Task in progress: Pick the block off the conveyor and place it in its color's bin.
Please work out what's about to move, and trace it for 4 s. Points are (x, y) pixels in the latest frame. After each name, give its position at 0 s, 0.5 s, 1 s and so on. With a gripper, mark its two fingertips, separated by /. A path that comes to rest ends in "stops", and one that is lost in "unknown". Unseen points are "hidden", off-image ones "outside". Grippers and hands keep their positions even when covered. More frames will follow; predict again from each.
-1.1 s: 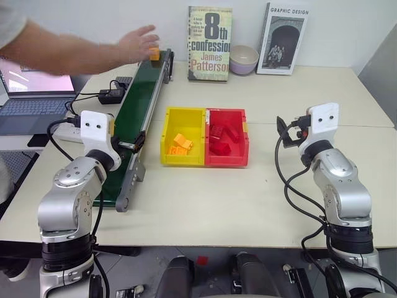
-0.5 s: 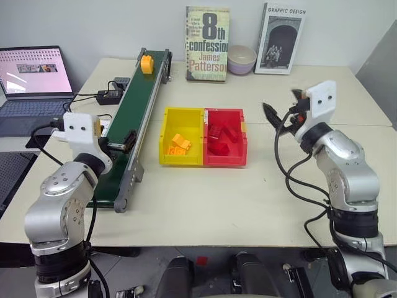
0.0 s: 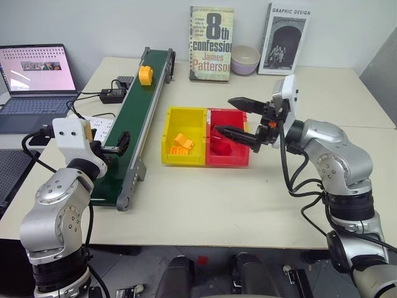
yellow-orange toy block: (146, 75) (140, 89) (132, 107) (124, 124) (115, 146) (107, 153) (145, 132) (174, 126) (178, 137)
left gripper: (127, 132)/(87, 129) (129, 130)/(91, 128) (132, 135)/(94, 132) (133, 140)/(96, 137) (129, 146)/(99, 144) (121, 146)/(97, 145) (158, 129)/(139, 122) (188, 121)/(171, 108) (193, 126)/(174, 108)
right gripper: (215, 128)/(228, 101) (215, 128)/(229, 101) (212, 141)/(222, 111) (209, 157)/(213, 123) (207, 161)/(210, 126) (205, 159)/(209, 124) (211, 148)/(224, 120) (218, 142)/(237, 118) (220, 142)/(241, 119)

